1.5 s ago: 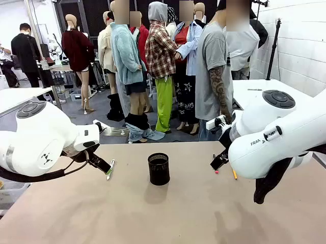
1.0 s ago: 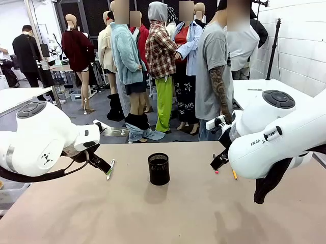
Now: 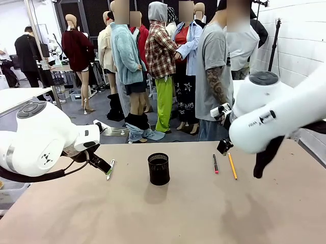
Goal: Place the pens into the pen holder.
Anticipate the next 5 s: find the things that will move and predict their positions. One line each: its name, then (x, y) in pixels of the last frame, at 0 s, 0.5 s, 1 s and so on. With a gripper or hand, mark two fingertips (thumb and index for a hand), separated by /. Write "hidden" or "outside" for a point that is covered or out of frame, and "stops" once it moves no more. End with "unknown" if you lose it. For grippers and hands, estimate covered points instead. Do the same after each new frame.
yellow pencil: (232, 166) (232, 166) (232, 166) (232, 166) (232, 166) (232, 166) (233, 167) (230, 163) (218, 142) (189, 128) (165, 127)
robot's right gripper: (240, 143)/(223, 154) (241, 152)/(223, 161) (244, 154)/(225, 161) (245, 158)/(225, 163) (243, 162)/(223, 166) (242, 167)/(226, 169) (235, 168)/(230, 169) (234, 168)/(232, 168) (222, 146)/(221, 147) (187, 130)/(186, 130) (167, 131)/(167, 131)

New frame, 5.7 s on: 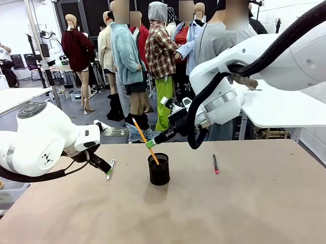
yellow pencil: (146, 141) (148, 145) (150, 136) (150, 138) (150, 145) (153, 149) (154, 154) (153, 157) stops
yellow pencil: hidden hidden hidden hidden hidden hidden (210, 77) (189, 81) (176, 85) (165, 87) (153, 89)
black and white pen: (255, 89) (255, 89) hidden hidden hidden hidden hidden (181, 84) (179, 86) (168, 89) (155, 91)
hand on the left: (253, 89)/(256, 88) (251, 87)/(254, 87) (249, 79)/(251, 80) outside outside outside (210, 73)/(214, 77) (190, 78)/(196, 82) (179, 84)/(185, 88) (168, 88)/(175, 92) (155, 90)/(163, 95)
hand on the right: outside outside outside outside outside outside (208, 74)/(201, 78) (187, 79)/(180, 84) (175, 84)/(169, 89) (166, 88)/(159, 94) (153, 91)/(146, 97)
robot's right gripper: (147, 146)/(147, 146) (150, 151)/(150, 152) (151, 141)/(151, 141) (151, 141)/(150, 141) (151, 148)/(151, 149) (153, 152)/(153, 152) (155, 155)/(155, 156) (156, 151)/(155, 155) (177, 127)/(174, 130) (212, 133)/(206, 137) (228, 139)/(220, 143)

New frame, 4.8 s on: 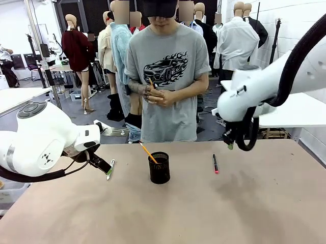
black pen with red cap: (215, 164) (215, 164) (215, 164) (215, 164) (215, 164) (214, 163) (212, 163) (203, 153) (206, 150) (210, 151) (201, 145)
yellow pencil: (154, 88) (151, 90) (160, 96) (169, 102) (171, 109) (163, 116) (155, 124) (157, 143) (160, 153) stops
black pen with blue end: hidden hidden hidden hidden hidden hidden (152, 119) (157, 141) (158, 158) (157, 165) (156, 166)
black and white pen: (156, 90) (154, 92) (160, 97) (167, 101) (168, 106) (161, 111) (154, 115) (156, 137) (161, 155) (161, 165) (160, 166)
hand on the left: (156, 89)/(164, 95) (153, 91)/(161, 97) (161, 94)/(167, 101) (169, 97)/(173, 106) (171, 101)/(175, 111) (165, 106)/(170, 116) (160, 111)/(164, 121) (163, 135)/(165, 147) (170, 151)/(166, 158) (164, 125)/(151, 130) (154, 126)/(143, 132)
hand on the right: (154, 90)/(148, 97) (152, 92)/(145, 99) (160, 95)/(153, 102) (168, 99)/(161, 104) (173, 102)/(166, 106) (174, 104)/(168, 106) (174, 107)/(170, 106) (177, 109)/(173, 106) (178, 109)/(173, 106) (188, 117)/(189, 123) (192, 125)/(195, 133)
robot's right gripper: (236, 144)/(229, 148) (220, 141)/(210, 145) (225, 147)/(207, 153) (225, 159)/(206, 164) (225, 165)/(207, 170) (220, 169)/(209, 172) (217, 170)/(215, 171) (208, 161)/(206, 161) (214, 157)/(212, 158) (219, 160)/(218, 160) (210, 153)/(210, 154)

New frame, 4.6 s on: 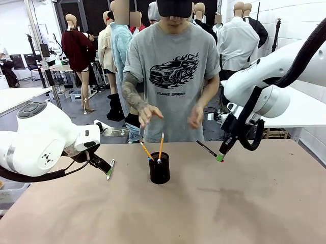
black pen with red cap: (210, 151) (198, 143) (186, 134) (175, 133) (162, 135) (155, 140) (155, 145) (155, 149) (155, 155) (155, 161) (155, 161)
hand on the left: (162, 117)/(147, 124) (152, 128)/(141, 135) (142, 139)/(136, 146) (140, 143)/(137, 150) (145, 145)/(142, 152) (147, 147)/(144, 154) (145, 148)/(142, 154) (143, 148)/(140, 155) stops
hand on the right: (190, 119)/(193, 127) (193, 126)/(195, 134) (195, 133)/(198, 141) (200, 137)/(203, 145) (208, 141)/(210, 149) (210, 144)/(212, 151) (206, 145)/(208, 152) (202, 145)/(204, 152) (200, 145)/(203, 152) (199, 145)/(201, 152) (197, 145)/(200, 152)
robot's right gripper: (219, 159)/(218, 160) (206, 150)/(206, 151) (183, 143)/(183, 144) (180, 143)/(181, 144) (163, 147)/(164, 149) (158, 149)/(158, 150) (158, 156)/(159, 157) (159, 159)/(159, 160) (159, 157)/(160, 161) (163, 146)/(165, 151) (186, 128)/(187, 133)

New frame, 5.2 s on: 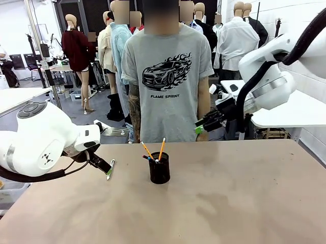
white pen: (111, 170) (111, 170) (111, 170) (111, 170) (111, 170) (111, 170) (111, 170) (111, 170) (111, 170) (108, 162) (115, 147)
robot's left gripper: (109, 172)/(94, 162) (109, 172)/(94, 162) (109, 172)/(94, 162) (108, 171)/(92, 163) (115, 166)/(97, 162) (122, 167)/(104, 166) (119, 169)/(102, 168) (115, 170)/(107, 169) (112, 170)/(110, 170) (111, 163)/(109, 162) (116, 143)/(114, 143)
robot's right gripper: (197, 126)/(196, 132) (222, 131)/(217, 134) (244, 132)/(234, 135) (251, 135)/(241, 139) stops

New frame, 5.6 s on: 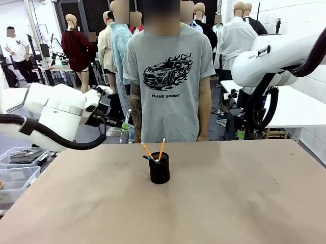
white pen: (125, 126) (132, 125) (144, 124) (158, 134) (167, 142) (166, 145) (167, 150) (166, 153) (165, 158) (164, 161) (164, 161)
robot's left gripper: (127, 126)/(126, 126) (135, 125)/(134, 124) (146, 124)/(145, 123) (165, 134)/(164, 133) (169, 143)/(168, 142) (167, 147)/(167, 146) (168, 151)/(168, 149) (169, 155)/(169, 153) (168, 153)/(165, 149) (161, 142)/(158, 137) (132, 135)/(128, 130)

